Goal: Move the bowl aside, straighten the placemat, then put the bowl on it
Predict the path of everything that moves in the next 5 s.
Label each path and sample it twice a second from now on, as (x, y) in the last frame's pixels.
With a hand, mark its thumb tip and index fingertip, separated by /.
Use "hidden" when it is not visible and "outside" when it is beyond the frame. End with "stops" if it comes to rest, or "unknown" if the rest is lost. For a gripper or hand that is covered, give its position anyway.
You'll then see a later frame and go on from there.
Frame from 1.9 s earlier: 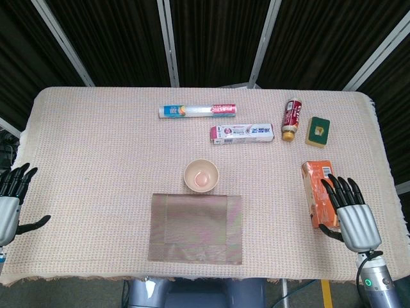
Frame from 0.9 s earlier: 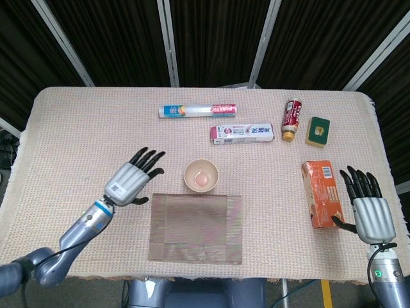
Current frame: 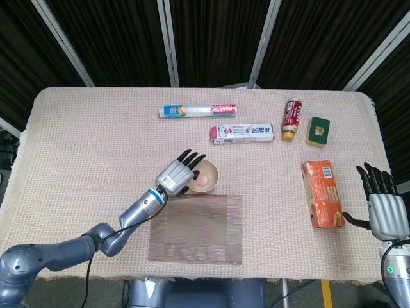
beige bowl: (201, 175) (201, 167) (156, 131) (91, 134) (72, 145) (78, 156) stops
left robot hand: (188, 188)/(195, 178) (190, 182)/(193, 177) (147, 149)/(147, 145) (87, 152)/(86, 147) (70, 164)/(69, 152) (88, 178)/(88, 144) (123, 201)/(130, 180) (145, 237)/(154, 227) (145, 255)/(154, 246) (146, 258)/(155, 251) (151, 257)/(158, 251)
right robot hand: (343, 213)/(357, 167) (343, 214)/(357, 167) (338, 216)/(350, 169) (331, 218)/(340, 171) (329, 219)/(338, 171) (330, 219)/(339, 171) (333, 219)/(342, 172) (339, 219)/(350, 172) (341, 219)/(352, 172) stops

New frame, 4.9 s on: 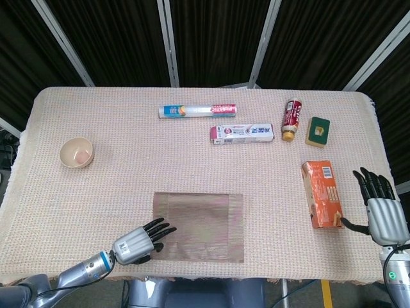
brown placemat: (197, 227) (199, 227) (200, 226) (201, 226) (201, 226) (201, 225) (201, 225) (201, 224) (200, 222) (197, 209) (190, 195)
left robot hand: (151, 257)/(158, 251) (153, 256)/(160, 251) (158, 254)/(164, 249) (163, 253)/(168, 248) (161, 251)/(165, 247) (158, 248)/(161, 244) (157, 249)/(159, 246) (160, 245)/(161, 243) (171, 214)/(171, 212) (168, 151)/(168, 149) (130, 147)/(128, 137)

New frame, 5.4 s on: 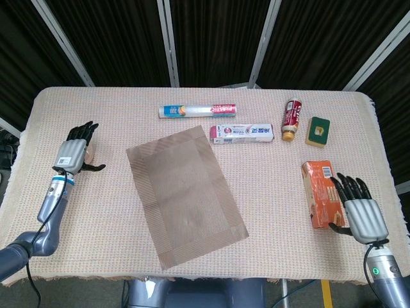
brown placemat: (186, 196) (186, 196) (186, 196) (186, 196) (186, 196) (186, 196) (186, 197) (188, 200) (195, 199) (209, 187) (213, 182)
left robot hand: (104, 166)/(98, 124) (83, 185)/(74, 141) (66, 197)/(55, 151) (61, 197)/(48, 151) (60, 197)/(48, 151) (61, 198)/(50, 152) (61, 198)/(49, 151) (61, 198)/(49, 152) (61, 199)/(50, 152) (61, 199)/(50, 152) (64, 199)/(54, 152)
right robot hand: (329, 224)/(331, 178) (287, 237)/(266, 198) (252, 243)/(224, 215) (242, 241)/(214, 220) (244, 240)/(217, 221) (247, 238)/(221, 218) (241, 234)/(221, 216) (242, 236)/(228, 223) (251, 230)/(236, 218) (263, 186)/(252, 177) (263, 168)/(247, 150)

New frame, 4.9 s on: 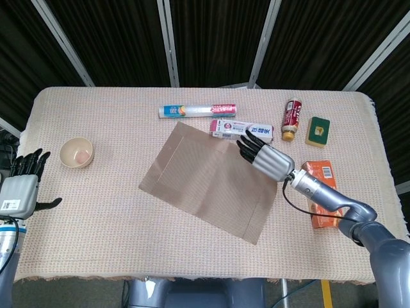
brown placemat: (213, 182) (213, 182) (213, 182) (213, 182) (213, 182) (213, 182) (213, 182) (214, 182) (217, 183) (217, 188) (209, 199)
left robot hand: (61, 199)/(50, 153) (74, 198)/(68, 151) (117, 195)/(126, 171) (138, 191)/(145, 173) (143, 191)/(150, 175) (141, 190)/(148, 175) (142, 189)/(148, 177) (146, 187)/(153, 176) (150, 191)/(154, 184) (153, 203)/(155, 199) (151, 228)/(152, 225)
right robot hand: (258, 167)/(242, 153) (286, 175)/(267, 141) (311, 207)/(315, 161) (316, 222)/(324, 176) (316, 221)/(322, 176) (317, 221)/(323, 175) stops

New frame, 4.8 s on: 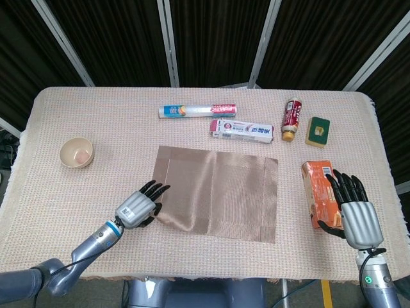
beige bowl: (77, 153) (77, 153) (77, 153) (77, 153) (77, 153) (77, 153) (77, 151) (78, 150) (76, 147) (78, 144) (77, 144)
brown placemat: (215, 194) (202, 207) (197, 209) stops
left robot hand: (154, 218)/(155, 215) (146, 243)/(147, 240) (137, 248)/(146, 238) (119, 244)/(139, 211) (90, 198)/(98, 155) (73, 172)/(73, 149) (76, 169)/(75, 157) (74, 166)/(73, 161) (71, 163)/(69, 158) (69, 160)/(67, 156) (69, 160)/(67, 156)

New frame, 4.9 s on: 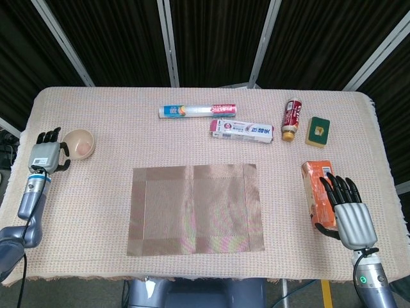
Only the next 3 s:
beige bowl: (78, 144) (74, 143) (76, 143) (108, 150) (145, 167) (176, 194) (182, 206)
left robot hand: (69, 160)/(67, 155) (68, 160)/(67, 157) (71, 158)/(70, 155) (100, 163)/(101, 160) (134, 179)/(135, 176) (161, 206)/(169, 190) (164, 217)/(184, 180)
right robot hand: (315, 224)/(320, 177) (316, 224)/(320, 177) (316, 224)/(320, 177) (317, 223)/(323, 177) (319, 222)/(326, 176) (322, 222)/(330, 174) (324, 221)/(332, 173)

